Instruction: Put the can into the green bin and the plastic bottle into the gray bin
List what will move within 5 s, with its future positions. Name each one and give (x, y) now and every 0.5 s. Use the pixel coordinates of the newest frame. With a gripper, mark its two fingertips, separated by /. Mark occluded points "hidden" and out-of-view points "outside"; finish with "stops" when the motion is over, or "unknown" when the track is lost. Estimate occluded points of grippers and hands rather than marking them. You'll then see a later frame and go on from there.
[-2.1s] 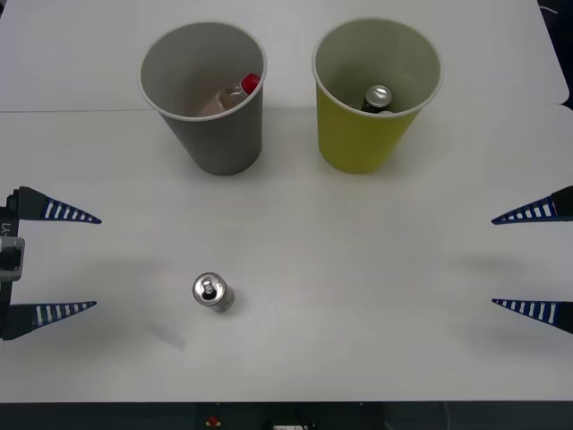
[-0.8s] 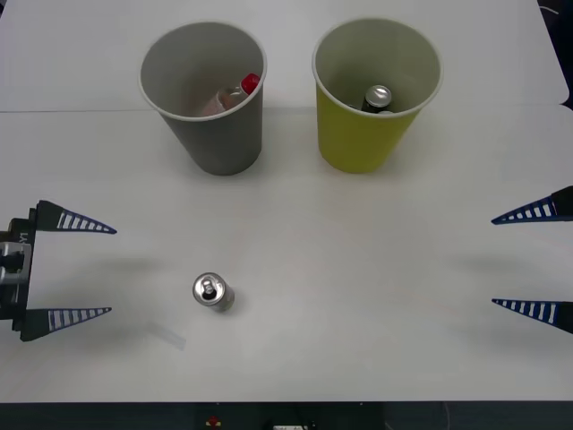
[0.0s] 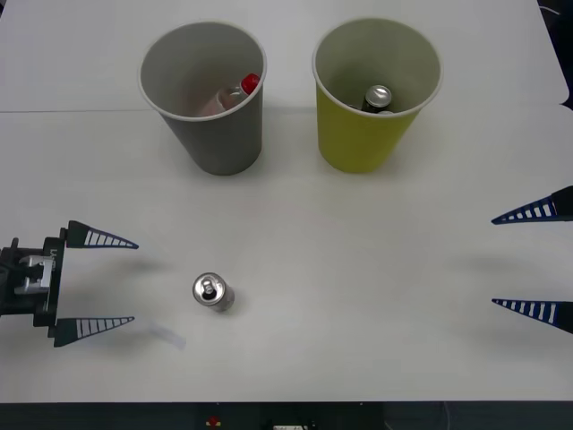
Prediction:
black and silver can: (213, 292) (213, 292) (213, 292) (213, 292) (213, 292) (213, 287) (209, 279) (203, 271) (207, 269) (233, 264) (265, 244)
robot's left gripper: (130, 317)/(134, 251) (159, 319)/(158, 258) (191, 318)/(186, 260) (217, 319)/(210, 262) (234, 316)/(226, 261) (232, 291)/(229, 279) (231, 284)/(230, 280) (220, 275)/(219, 271) (224, 278)/(223, 274) (249, 270)/(249, 266) (281, 252)/(279, 249)

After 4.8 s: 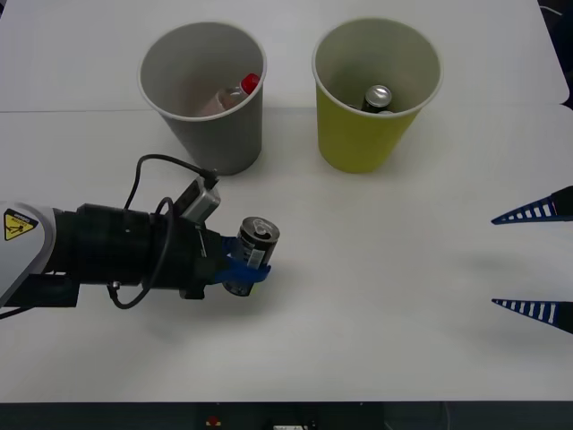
black and silver can: (251, 256) (285, 224) (303, 159) (326, 94) (354, 51) (375, 43) (381, 60) (373, 95) (369, 111) stops
robot's left gripper: (267, 262)/(266, 258) (300, 230)/(297, 226) (313, 165)/(310, 162) (333, 102)/(330, 98) (359, 52)/(355, 49) (385, 41)/(382, 38) (400, 51)/(374, 30) (397, 69)/(355, 22) (340, 102)/(307, 42) (270, 154)/(249, 88) (209, 190)/(197, 119)

